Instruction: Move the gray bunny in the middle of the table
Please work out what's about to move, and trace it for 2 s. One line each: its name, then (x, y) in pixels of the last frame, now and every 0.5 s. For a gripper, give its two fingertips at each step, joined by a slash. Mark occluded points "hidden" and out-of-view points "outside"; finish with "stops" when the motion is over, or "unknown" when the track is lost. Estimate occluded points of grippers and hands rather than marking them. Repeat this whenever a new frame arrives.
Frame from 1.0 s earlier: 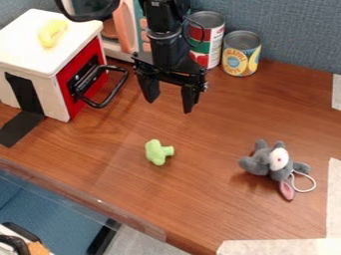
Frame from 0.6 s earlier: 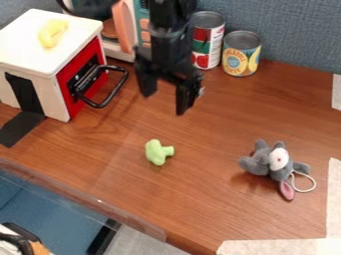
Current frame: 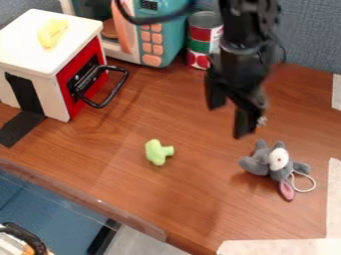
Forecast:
gray plush bunny: (274, 166) (274, 166) (274, 166) (270, 123) (224, 89)
black robot gripper: (213, 109)/(238, 138) (245, 143)/(273, 172) (249, 158)/(272, 180) (246, 124)/(256, 135) (203, 94)/(209, 101)

